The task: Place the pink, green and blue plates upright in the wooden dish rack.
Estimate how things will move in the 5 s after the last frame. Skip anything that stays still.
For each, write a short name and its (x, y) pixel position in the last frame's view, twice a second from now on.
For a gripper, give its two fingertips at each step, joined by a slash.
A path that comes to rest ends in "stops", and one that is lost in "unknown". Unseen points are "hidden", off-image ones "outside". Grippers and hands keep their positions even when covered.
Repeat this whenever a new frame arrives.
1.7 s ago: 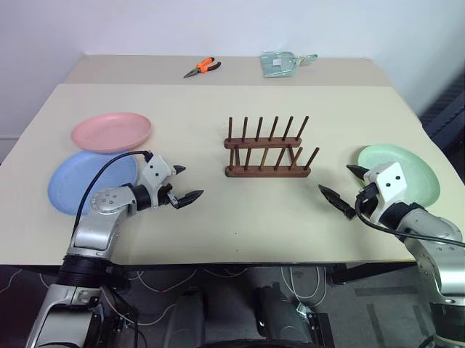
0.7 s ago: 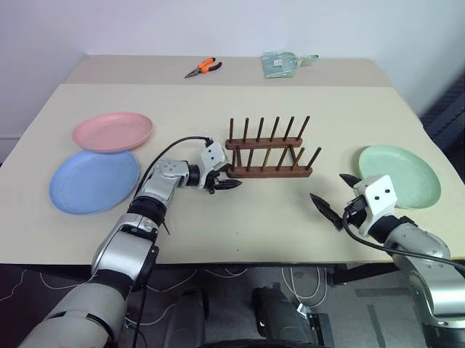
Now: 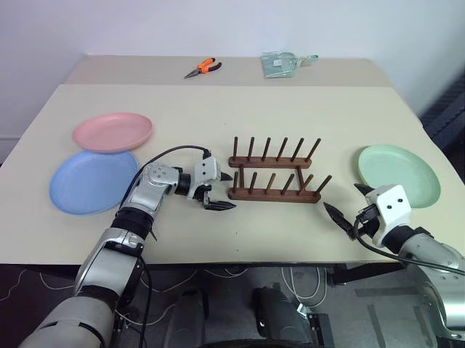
wooden dish rack: (276, 174) (275, 164) (274, 155) (271, 148) stops
pink plate: (112, 132) (112, 132) (112, 132) (112, 132) (113, 132) (116, 131) (150, 104) (239, 83) (298, 78) (321, 75) (334, 92)
left gripper: (237, 206)/(233, 178) (242, 195)/(238, 180) (243, 186)/(238, 179) (201, 166)/(189, 155) (92, 101)/(69, 110) (98, 130)/(84, 140) (122, 110)/(117, 116) (200, 85)/(197, 89) (226, 60)/(210, 63) (217, 64)/(190, 59) (261, 163)/(247, 135)
right gripper: (323, 202)/(353, 184) (312, 191)/(330, 181) (301, 185)/(312, 178) (291, 194)/(312, 175) (283, 198)/(305, 175) (282, 197)/(303, 175) (284, 188)/(307, 160) (281, 141)/(294, 129) (294, 108)/(299, 110) (317, 101)/(321, 104) (319, 109)/(324, 111)

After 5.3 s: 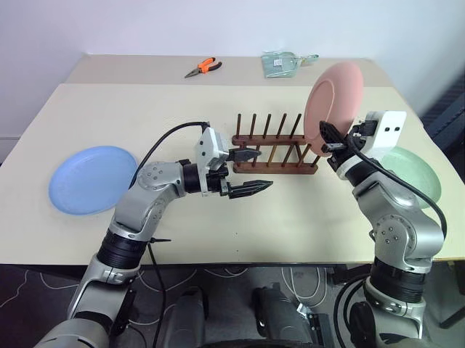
pink plate: (333, 109) (323, 125) (322, 125) (320, 125) (320, 125) (320, 125) (323, 125) (312, 125) (317, 126) (324, 126) (325, 126)
green plate: (399, 176) (399, 176) (409, 159) (421, 137) (325, 30) (285, 86) (283, 116) (276, 121) (282, 123) (290, 124) (291, 124)
blue plate: (93, 181) (93, 181) (93, 181) (93, 181) (93, 181) (93, 181) (93, 181) (85, 184) (85, 181) (111, 177) (199, 121)
left gripper: (273, 183)/(262, 152) (278, 189)/(267, 158) (277, 179)/(264, 149) (273, 167)/(259, 137) (214, 178)/(201, 156) (220, 186)/(208, 163) (223, 186)/(211, 162) (157, 148)/(133, 131) (87, 171)/(67, 177) (80, 176)/(74, 181) (163, 93)/(160, 96)
right gripper: (320, 121)/(325, 123) (331, 136)/(362, 124) (363, 168)/(383, 158) (391, 171)/(396, 168) (315, 58)/(327, 58) (278, 108)/(289, 107) (278, 128)/(294, 122) (276, 176)/(294, 144) (258, 198)/(272, 163) (253, 198)/(266, 164) (222, 181)/(228, 138)

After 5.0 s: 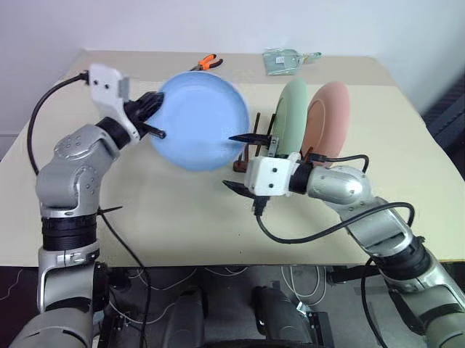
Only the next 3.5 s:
blue plate: (199, 121) (212, 117) (217, 103) (240, 76) (247, 98) (253, 117) (255, 121) (255, 121)
left gripper: (163, 93)/(160, 96) (181, 86)/(176, 85) (88, 22)/(57, 19) (178, 147)/(161, 138) (198, 157)/(184, 146) (207, 164)/(192, 152) (192, 153)/(177, 142) (182, 163)/(168, 152)
right gripper: (222, 181)/(228, 138) (218, 160)/(222, 164) (216, 143)/(220, 148) (228, 95)/(243, 96) (233, 99)/(253, 97) (236, 101)/(261, 97) (329, 74)/(368, 52) (342, 153)/(372, 136)

